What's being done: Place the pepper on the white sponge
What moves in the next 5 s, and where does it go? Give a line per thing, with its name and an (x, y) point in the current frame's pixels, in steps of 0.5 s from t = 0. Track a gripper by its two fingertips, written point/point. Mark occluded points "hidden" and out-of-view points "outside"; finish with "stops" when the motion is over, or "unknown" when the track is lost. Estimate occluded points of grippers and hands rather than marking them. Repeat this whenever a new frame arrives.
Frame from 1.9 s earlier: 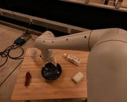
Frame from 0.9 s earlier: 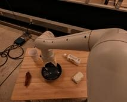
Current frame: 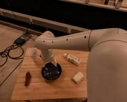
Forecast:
dark red pepper: (28, 79) (28, 79) (28, 79) (28, 79) (28, 79) (28, 79) (28, 79) (27, 78) (28, 74) (32, 67) (42, 59)
robot's right gripper: (45, 67)/(57, 66) (45, 67)/(57, 66) (44, 72)/(55, 68) (35, 81)/(46, 75) (28, 82)/(39, 77) (26, 83)/(37, 78) (22, 84)/(33, 79) (23, 83)/(28, 80) (28, 76)/(29, 76) (34, 67)/(35, 67) (44, 60)/(45, 60)

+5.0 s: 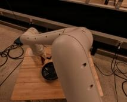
dark red pepper: (42, 59) (53, 57) (64, 59) (69, 61) (74, 62) (79, 67) (80, 73) (80, 76) (79, 77) (80, 77) (83, 81)
robot's right gripper: (44, 60)/(45, 60) (54, 58)/(55, 58) (65, 60)/(66, 60) (70, 62)/(71, 62) (75, 63)/(76, 63) (80, 68)/(81, 68) (81, 74)/(82, 74) (81, 77)/(83, 78) (75, 77)/(86, 79) (73, 76)/(87, 79) (73, 76)/(87, 78)

